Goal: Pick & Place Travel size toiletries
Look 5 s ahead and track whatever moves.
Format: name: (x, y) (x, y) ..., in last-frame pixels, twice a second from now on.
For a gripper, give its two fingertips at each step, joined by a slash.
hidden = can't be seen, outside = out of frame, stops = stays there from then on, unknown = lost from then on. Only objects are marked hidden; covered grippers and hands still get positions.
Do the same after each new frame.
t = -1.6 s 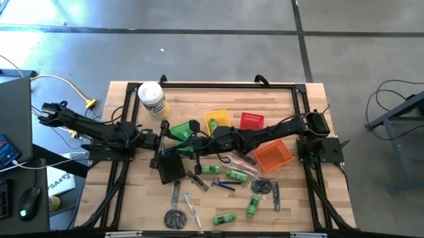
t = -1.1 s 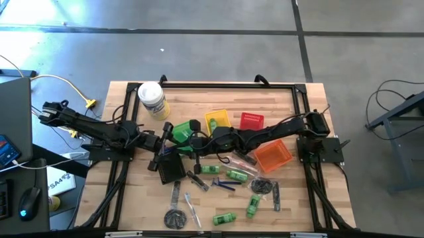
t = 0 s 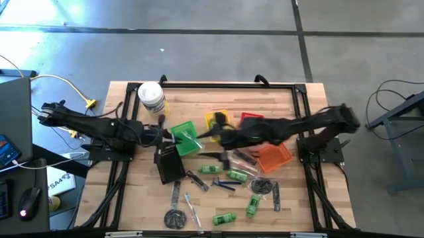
blue disposable razor: (174, 140) (175, 154) (176, 165) (176, 169) stops
robot's left gripper: (182, 140)/(182, 141) (169, 141)/(169, 142) (166, 153)/(165, 154) (165, 157)/(164, 158) (167, 153)/(161, 159) (169, 151)/(167, 156) (179, 149)/(179, 149) (174, 136)/(174, 136) (171, 135)/(171, 135) stops
robot's right gripper: (201, 152)/(200, 137) (237, 148)/(237, 148) (248, 152)/(248, 152) stops

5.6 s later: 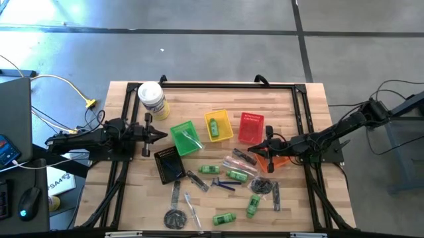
robot's right gripper: (248, 150)/(248, 150) (248, 148)/(248, 148) (248, 148)/(248, 148) (248, 148)/(248, 148) (248, 149)/(248, 149) (248, 151)/(248, 151) (246, 157)/(246, 157) (238, 158)/(238, 158) (234, 160)/(234, 160) stops

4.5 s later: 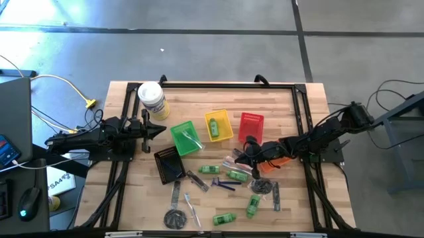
robot's right gripper: (234, 162)/(234, 162) (234, 162)/(234, 162) (234, 162)/(234, 162) (239, 161)/(239, 161) (247, 166)/(247, 166) (247, 167)/(247, 167) (246, 164)/(246, 164) (243, 164)/(243, 164) (244, 168)/(244, 168) (244, 168)/(244, 168) (242, 159)/(242, 159)

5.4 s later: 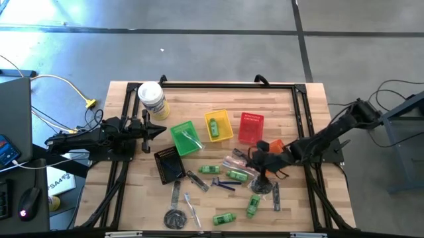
black comb in clear wrapper: (276, 196) (276, 196) (276, 196) (276, 196) hidden hidden hidden hidden hidden (256, 189) (231, 175)
robot's right gripper: (246, 168)/(246, 167) (268, 199)/(268, 199) (281, 205)/(282, 204) (273, 203)/(283, 195) (273, 202)/(282, 194) (279, 198)/(280, 197) (282, 194)/(282, 194) (288, 189)/(288, 189) (284, 187)/(284, 187) (267, 183)/(267, 183) (237, 174)/(237, 174)

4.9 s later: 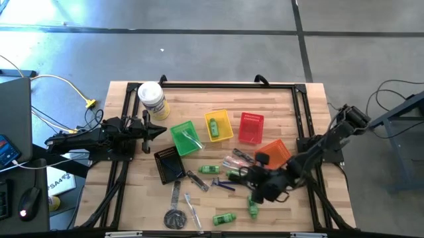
black comb in clear wrapper: (231, 178) (232, 160) (239, 141) (260, 127) (262, 129) (261, 131) (261, 132) (261, 132) (260, 126) (257, 120) (254, 121)
robot's right gripper: (242, 177)/(242, 177) (221, 165)/(221, 165) (241, 134)/(241, 134) (262, 122)/(262, 122) (262, 127)/(262, 127) (262, 127)/(262, 127) (261, 130)/(261, 129) (261, 131)/(261, 131) (262, 124)/(262, 124) (257, 114)/(257, 114) (255, 119)/(255, 119)

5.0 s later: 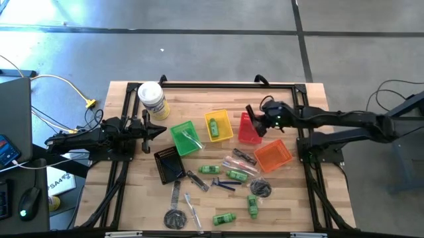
robot's right gripper: (255, 119)/(255, 119) (253, 124)/(253, 124) (253, 129)/(253, 129) (254, 130)/(254, 130) (255, 132)/(255, 132) (252, 131)/(253, 131) (250, 131)/(254, 130) (245, 129)/(249, 126) (246, 125)/(250, 121) (247, 143)/(247, 137) (249, 143)/(250, 136)

